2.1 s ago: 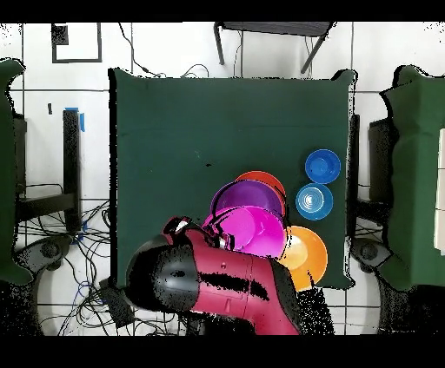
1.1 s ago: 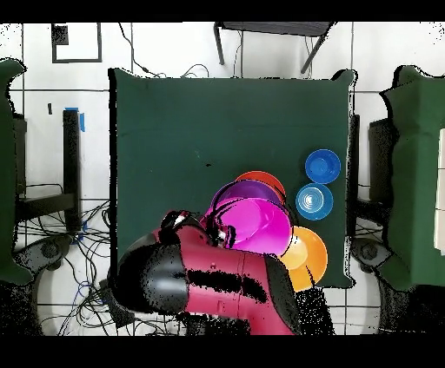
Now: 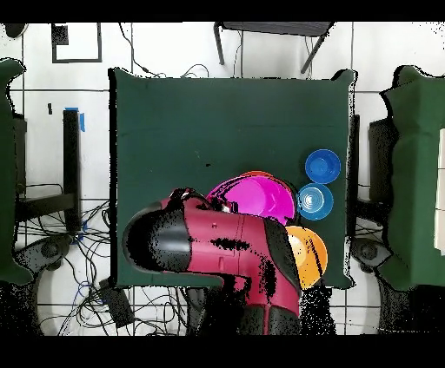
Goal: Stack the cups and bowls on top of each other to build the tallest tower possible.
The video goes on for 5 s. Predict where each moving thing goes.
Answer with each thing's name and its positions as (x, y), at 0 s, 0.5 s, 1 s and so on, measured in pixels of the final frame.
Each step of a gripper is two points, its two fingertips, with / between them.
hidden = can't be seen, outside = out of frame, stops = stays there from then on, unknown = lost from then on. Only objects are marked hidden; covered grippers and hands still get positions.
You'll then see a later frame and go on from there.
pink bowl: (251, 215) (244, 208) (238, 207) (238, 205) (245, 201) (254, 204) (255, 205) (254, 205) (253, 209) (252, 215) (252, 217)
gripper: (215, 196)/(215, 196) (210, 191)/(210, 191) (206, 190)/(206, 190) (205, 185)/(205, 185) (210, 184)/(210, 184) (219, 186)/(219, 186) (220, 186)/(220, 186) (220, 188)/(220, 188) (219, 193)/(219, 193) (218, 199)/(218, 199) (219, 200)/(219, 200)

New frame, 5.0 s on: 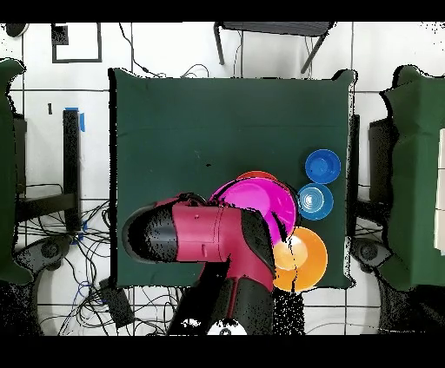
pink bowl: (252, 217) (259, 215) (250, 219) (237, 232) (234, 230) (234, 229) (235, 224) (244, 220) (251, 216) stops
purple bowl: hidden (248, 215) hidden (236, 228) (234, 226) (234, 226) hidden hidden hidden hidden hidden
gripper: (219, 200)/(219, 200) (224, 198)/(224, 198) (219, 197)/(227, 199) (215, 193)/(230, 197) (212, 193)/(228, 196) (211, 192)/(227, 195) (214, 187)/(230, 191) (225, 179)/(241, 183) (229, 175)/(244, 179) (226, 176)/(242, 179) (224, 177)/(240, 180)

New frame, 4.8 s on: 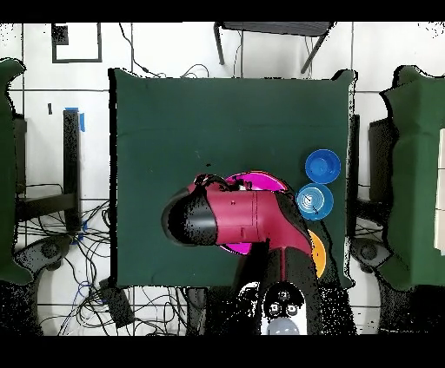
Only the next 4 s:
gripper: (224, 176)/(240, 180) (224, 177)/(240, 181) (224, 175)/(240, 178) (225, 175)/(242, 179) (226, 176)/(243, 179) (223, 183)/(240, 187) (214, 185)/(231, 188) (193, 178)/(210, 180) (175, 179)/(192, 179)

